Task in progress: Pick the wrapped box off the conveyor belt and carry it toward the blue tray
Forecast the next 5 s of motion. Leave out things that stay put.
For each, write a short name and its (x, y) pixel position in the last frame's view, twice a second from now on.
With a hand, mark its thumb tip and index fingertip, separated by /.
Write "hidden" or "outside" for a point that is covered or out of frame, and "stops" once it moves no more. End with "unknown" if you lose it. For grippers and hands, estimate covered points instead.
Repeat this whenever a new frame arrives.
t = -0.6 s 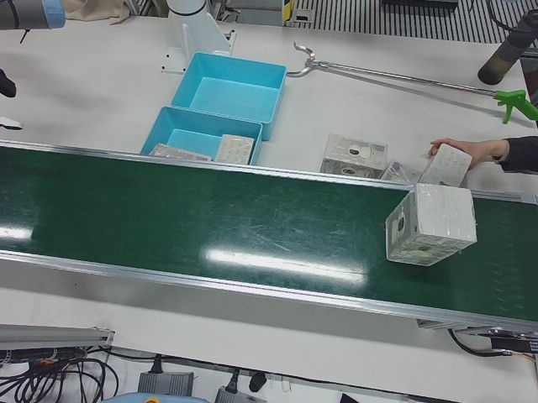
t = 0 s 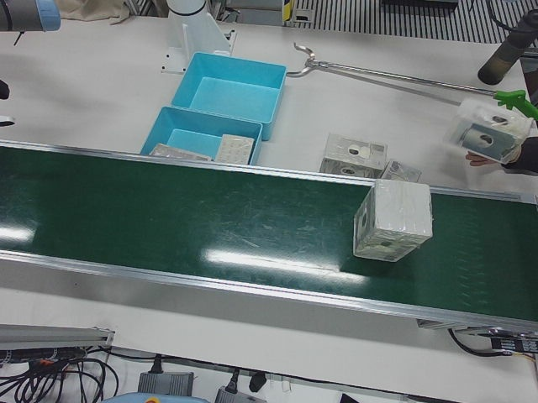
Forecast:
large plastic-wrapped box: (392, 220) (364, 217) (336, 214) (308, 211) (278, 208) (248, 204) (218, 200) (188, 197) (162, 194) (136, 192) (111, 188)
small white wrapped box: (489, 131) (464, 129) (439, 127) (428, 131) (471, 154) (505, 172) hidden hidden hidden hidden hidden
left white robot hand: (14, 123)/(0, 178) (13, 123)/(0, 179) (13, 124)/(0, 180) (13, 126)/(0, 181) (18, 128)/(0, 183) (23, 129)/(0, 185) (25, 129)/(0, 186) (27, 130)/(0, 187) (30, 132)/(0, 191) (33, 134)/(0, 196) (38, 136)/(2, 201)
human hand on the right: (501, 149)/(467, 151) (476, 147)/(459, 133) (452, 145)/(452, 114) (442, 145)/(449, 105) (491, 155)/(468, 134) (524, 163)/(480, 159) (494, 167)/(466, 162) (470, 171)/(455, 166) stops

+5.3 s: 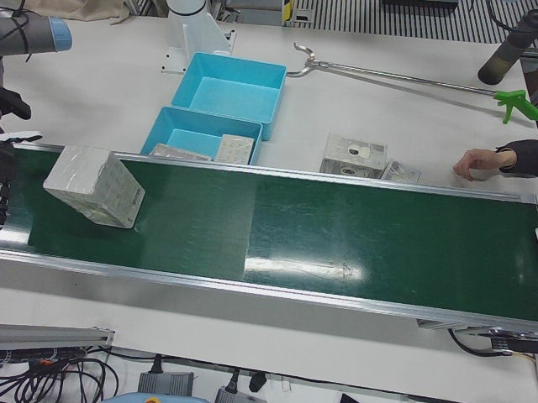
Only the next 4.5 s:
large plastic-wrapped box: (95, 186) (74, 184) (54, 181) (43, 173) (47, 156) (99, 131) (152, 105) (204, 80) (234, 85) (264, 90)
left white robot hand: (42, 137)/(4, 206) (44, 140)/(7, 206) (46, 144)/(10, 206) (45, 139)/(15, 196) (40, 123)/(22, 168) (86, 107)/(82, 145) (132, 91)/(141, 123) (177, 75)/(201, 100) (208, 56)/(233, 82) (239, 37)/(265, 64)
human hand on the right: (468, 174)/(454, 170) (465, 178)/(452, 171) (461, 183)/(451, 173) stops

